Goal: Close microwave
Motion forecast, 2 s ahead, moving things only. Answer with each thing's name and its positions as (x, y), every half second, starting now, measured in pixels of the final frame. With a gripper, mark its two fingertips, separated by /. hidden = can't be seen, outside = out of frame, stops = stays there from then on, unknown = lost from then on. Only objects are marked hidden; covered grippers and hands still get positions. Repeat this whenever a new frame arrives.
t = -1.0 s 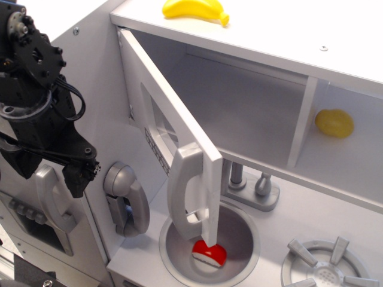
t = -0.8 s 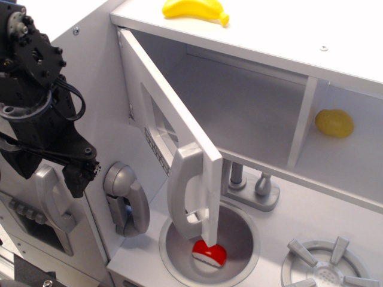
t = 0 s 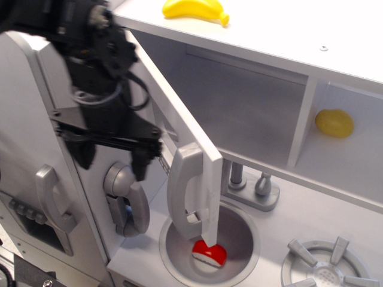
white microwave door: (170, 135) (183, 128) (207, 114) (215, 102) (215, 99)
black robot gripper: (86, 167)/(140, 180) (118, 158)/(170, 171) (150, 142)/(202, 152) (166, 131)/(218, 139) (165, 135)/(217, 143)

